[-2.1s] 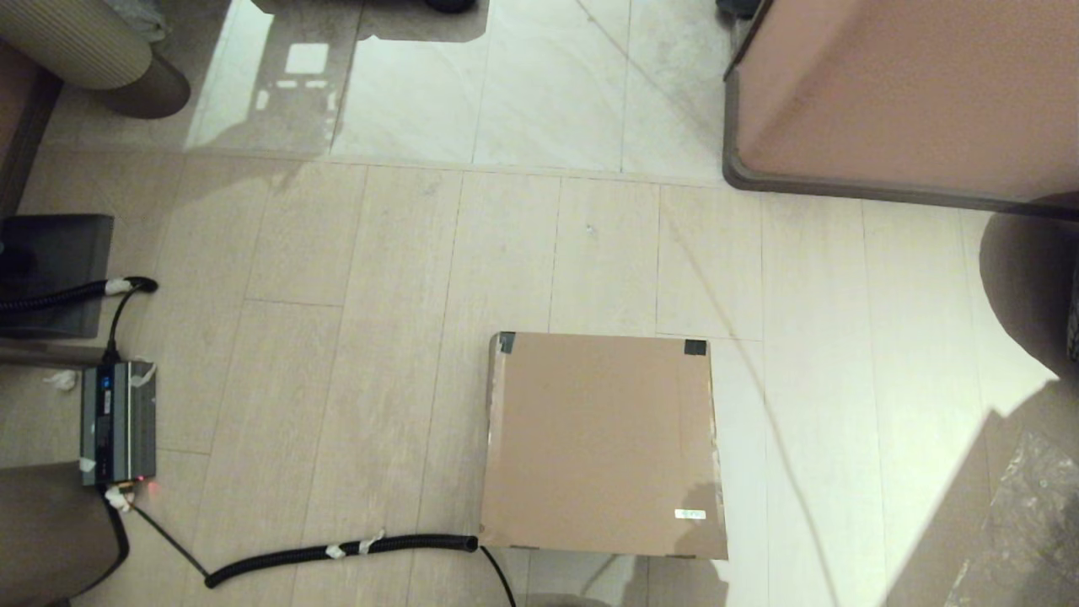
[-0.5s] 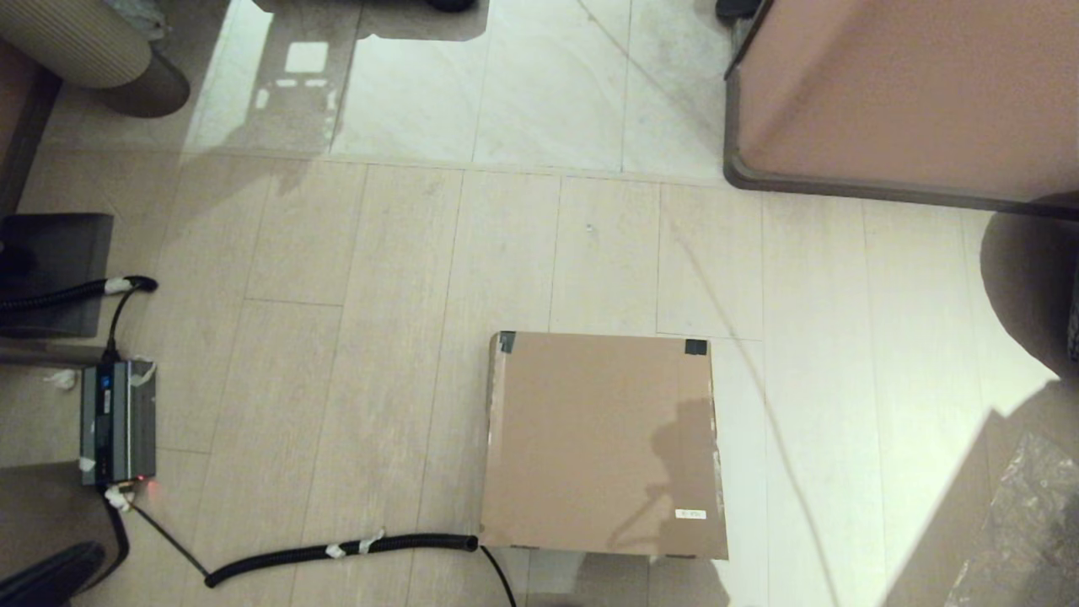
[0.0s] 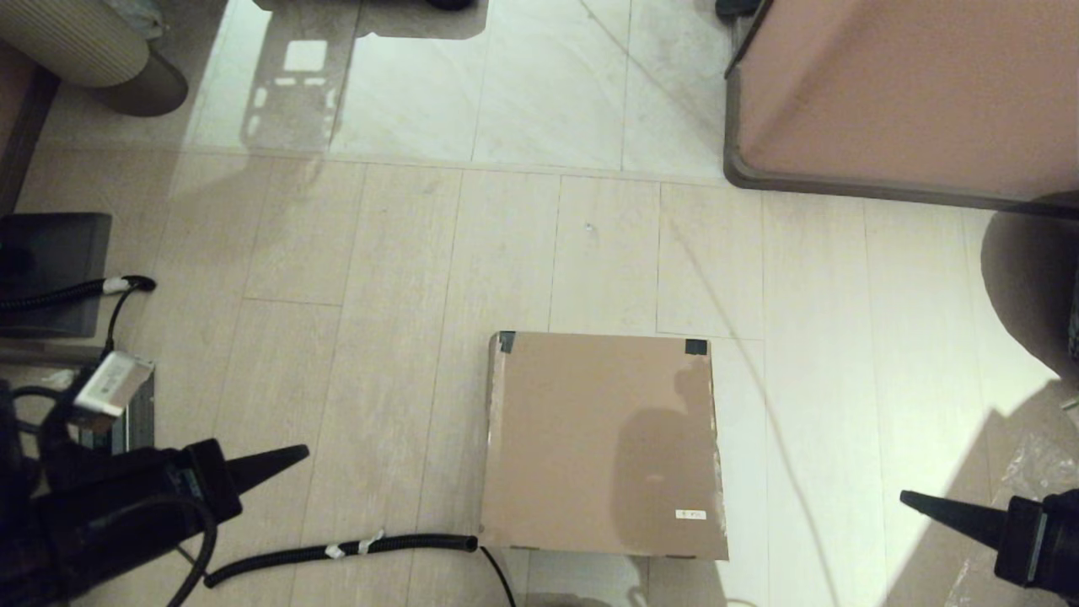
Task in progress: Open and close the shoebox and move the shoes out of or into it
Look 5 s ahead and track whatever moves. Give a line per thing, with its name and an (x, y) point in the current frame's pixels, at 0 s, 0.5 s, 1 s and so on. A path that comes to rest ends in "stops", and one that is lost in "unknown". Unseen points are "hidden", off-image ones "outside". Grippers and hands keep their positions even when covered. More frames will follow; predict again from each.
robot's left gripper: (260, 451) (289, 487) (288, 504) (272, 519) (252, 530) (259, 528) (315, 523) (365, 492) (403, 480) (438, 471) (453, 460)
robot's right gripper: (941, 504) (929, 544) (934, 564) (919, 590) (891, 605) (885, 565) (842, 553) (821, 554) (808, 555) (785, 524) (758, 511)

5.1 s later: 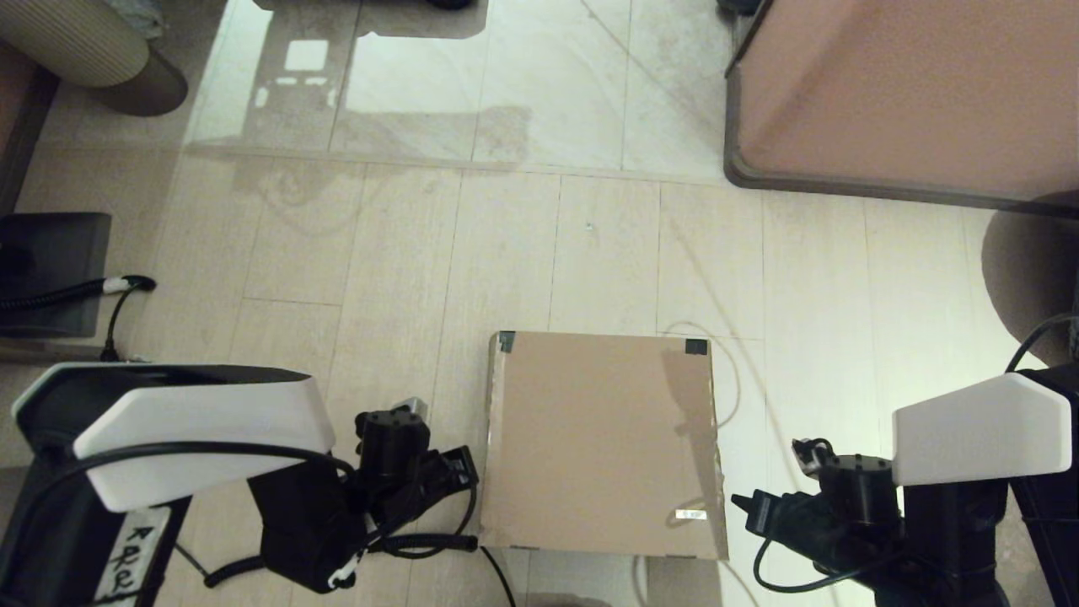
brown cardboard shoebox: (604, 443) (604, 444) (607, 445) (610, 449) (610, 451) (608, 451) (605, 449) (598, 437) (589, 423) (582, 407) (573, 396)
robot's left gripper: (455, 459) (473, 450) (477, 445) (472, 425) (465, 398) (465, 375) (445, 358) (415, 383) (401, 397) (375, 379) (345, 384)
robot's right gripper: (754, 507) (737, 489) (727, 496) (737, 503) (752, 508) (753, 505) (752, 499) (750, 492) (741, 452) (734, 399) (724, 342)

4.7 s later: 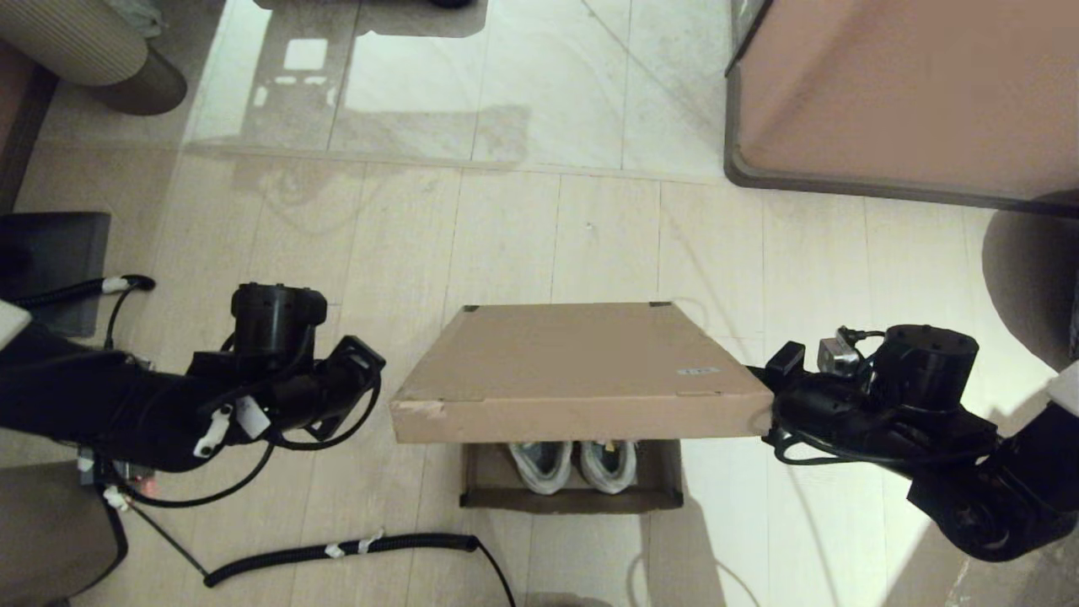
brown cardboard shoebox: (578, 401) (569, 392) (556, 386) (553, 365) (552, 333) (546, 314) (548, 319) (548, 319) (549, 319) (558, 321) (566, 324)
white sneaker: (604, 415) (596, 404) (590, 395) (587, 387) (585, 383) (585, 383) (585, 383) (585, 383) (586, 383) (593, 385) (601, 388)
white sneaker: (536, 415) (531, 410) (526, 406) (524, 399) (523, 393) (523, 393) (523, 393) (523, 393) (524, 393) (530, 394) (537, 395)
robot's left gripper: (355, 377) (352, 398) (381, 468) (411, 371) (415, 296) (408, 246) (393, 317) (406, 338) (426, 314) (452, 320) (444, 299)
robot's right gripper: (730, 375) (718, 311) (690, 295) (686, 300) (727, 317) (684, 311) (658, 362) (628, 390) (638, 386) (659, 400) (653, 439)

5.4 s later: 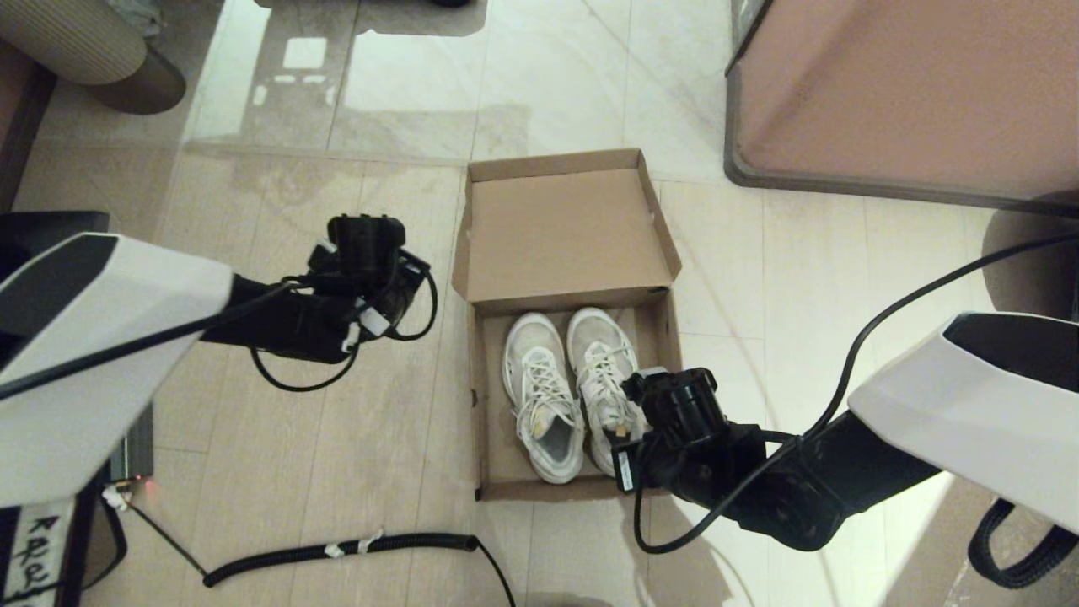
white sneaker: (607, 390) (607, 390) (607, 390) (607, 390) (607, 391) (610, 394) (609, 396) (610, 392) (630, 379) (660, 359) (732, 321)
robot's left gripper: (393, 276) (311, 259) (272, 259) (263, 261) (263, 267) (263, 268) (246, 262) (237, 259) (233, 255) (231, 259) (229, 266)
robot's right gripper: (637, 450) (621, 447) (612, 443) (611, 437) (622, 433) (639, 434) (632, 439) (630, 436) (646, 406) (677, 392) (771, 337)

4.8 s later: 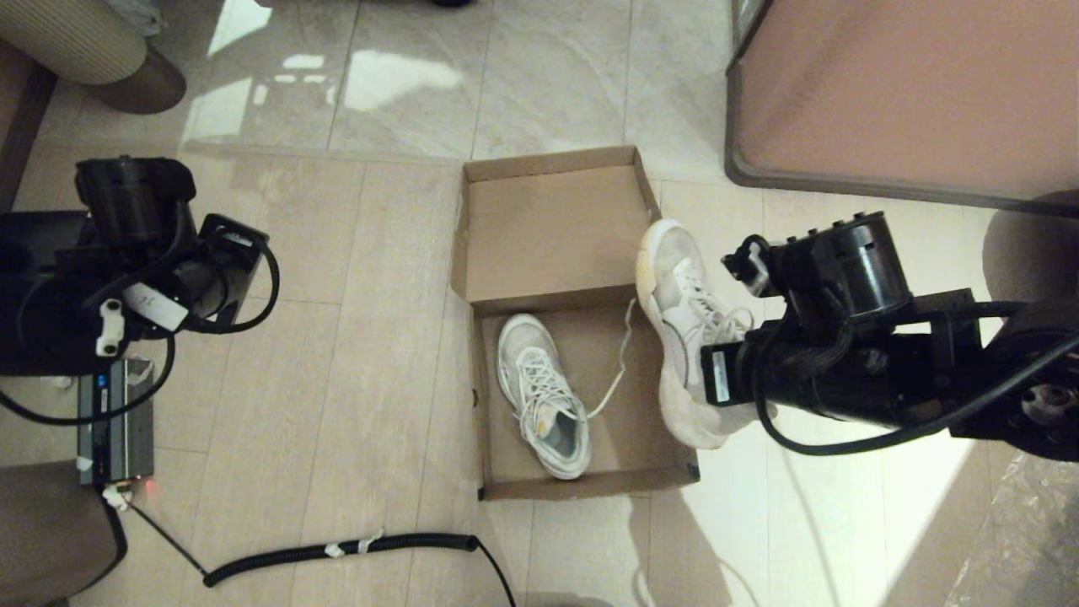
white sneaker: (693, 334) (790, 302) (817, 319) (807, 330) (796, 334) stops
robot's left gripper: (230, 264) (229, 269) (229, 283) (250, 328) (275, 336) (281, 338) (281, 332) (277, 328) (269, 323) (263, 320) (260, 312)
robot's right gripper: (723, 361) (826, 314) (844, 338) (824, 357) (825, 341) (720, 360) (638, 418) (603, 435) (596, 427) (592, 429) (593, 414)

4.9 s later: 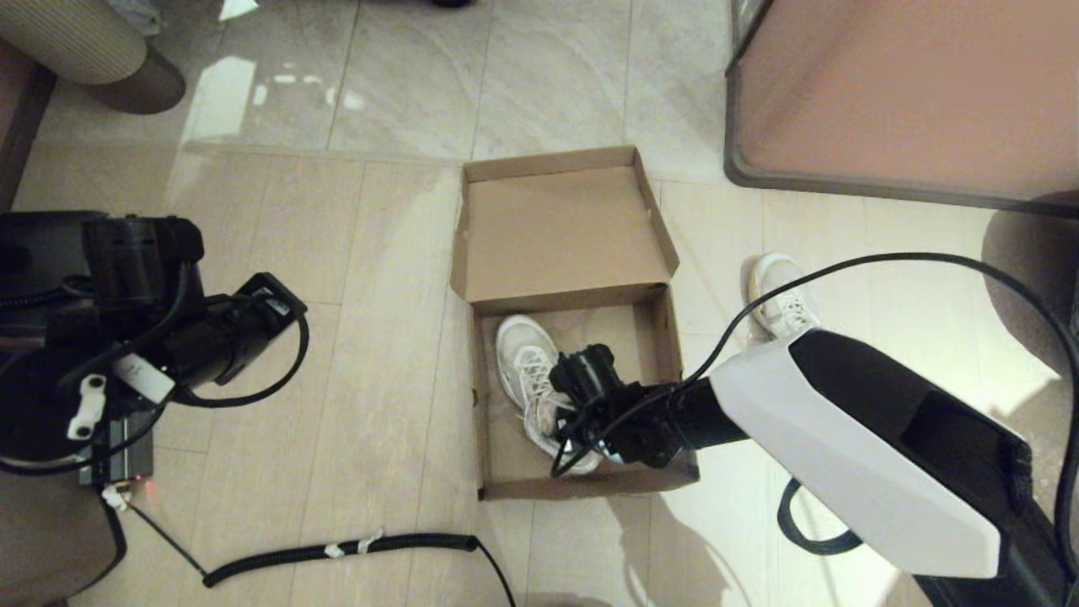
white sneaker: (545, 395) (560, 371) (606, 339) (722, 291) (762, 282) (771, 289) (769, 294) (757, 305) (742, 330) (730, 351) (730, 351)
robot's left gripper: (261, 313) (249, 308) (242, 307) (241, 310) (236, 326) (230, 333) (216, 331) (212, 326) (196, 338) stops
robot's right gripper: (592, 421) (603, 398) (664, 366) (776, 320) (794, 313) (787, 323) (758, 344) (771, 355) (778, 373) (781, 374) (753, 382)

